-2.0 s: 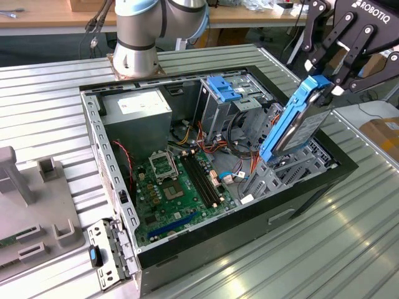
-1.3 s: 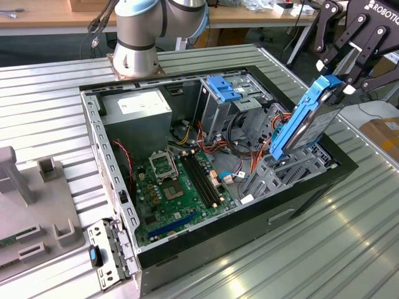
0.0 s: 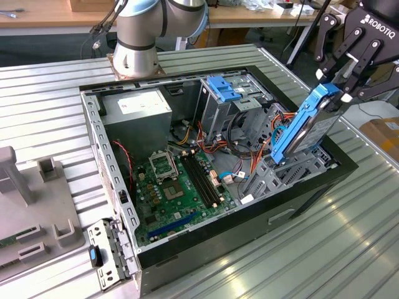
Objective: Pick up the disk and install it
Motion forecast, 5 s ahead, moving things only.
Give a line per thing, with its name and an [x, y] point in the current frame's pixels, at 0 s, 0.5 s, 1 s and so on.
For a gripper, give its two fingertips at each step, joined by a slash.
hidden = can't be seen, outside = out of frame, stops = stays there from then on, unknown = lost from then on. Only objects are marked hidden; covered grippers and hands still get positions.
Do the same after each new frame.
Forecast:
hard drive in blue caddy: [310, 123] [307, 125] [305, 127] [304, 128] [301, 132] [298, 136] [296, 139] [294, 142] [291, 146] [289, 149] [288, 150]
gripper: [317, 95]/[330, 107] [313, 97]/[325, 109] [311, 100]/[323, 112] [311, 100]/[322, 112] [308, 104]/[320, 116] [305, 108]/[317, 120] [303, 114]/[314, 125] [301, 117]/[312, 129] [298, 121]/[309, 133] [295, 126]/[306, 137] [295, 127]/[305, 138]

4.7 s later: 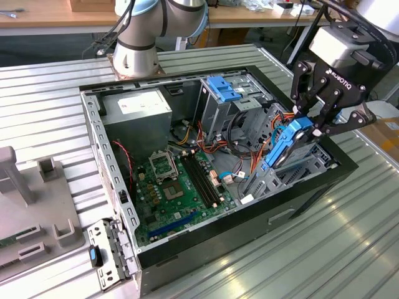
hard drive in blue caddy: [289, 149] [288, 151] [282, 159] [273, 173] stops
gripper: [295, 126]/[306, 137] [294, 128]/[305, 139] [294, 127]/[305, 139] [293, 126]/[306, 141] [295, 125]/[308, 140] [298, 124]/[311, 138] [295, 120]/[308, 134] [295, 120]/[308, 134] [295, 120]/[308, 134] [295, 119]/[308, 133] [300, 117]/[313, 130]

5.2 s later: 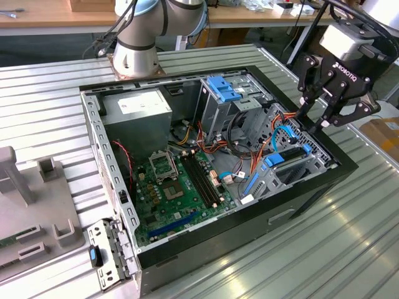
gripper: [303, 116]/[316, 129] [308, 113]/[321, 127] [308, 113]/[321, 126] [308, 108]/[321, 120] [310, 105]/[323, 118] [309, 104]/[322, 117] [307, 102]/[320, 114] stops

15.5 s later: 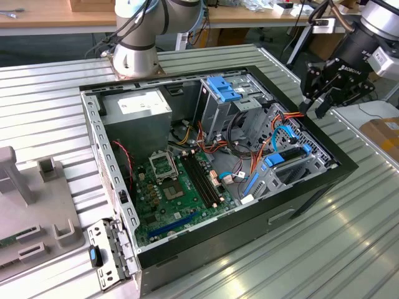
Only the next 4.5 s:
gripper: [304, 109]/[319, 113] [303, 111]/[318, 115] [303, 112]/[318, 116] [301, 114]/[316, 118] [299, 112]/[313, 115] stops

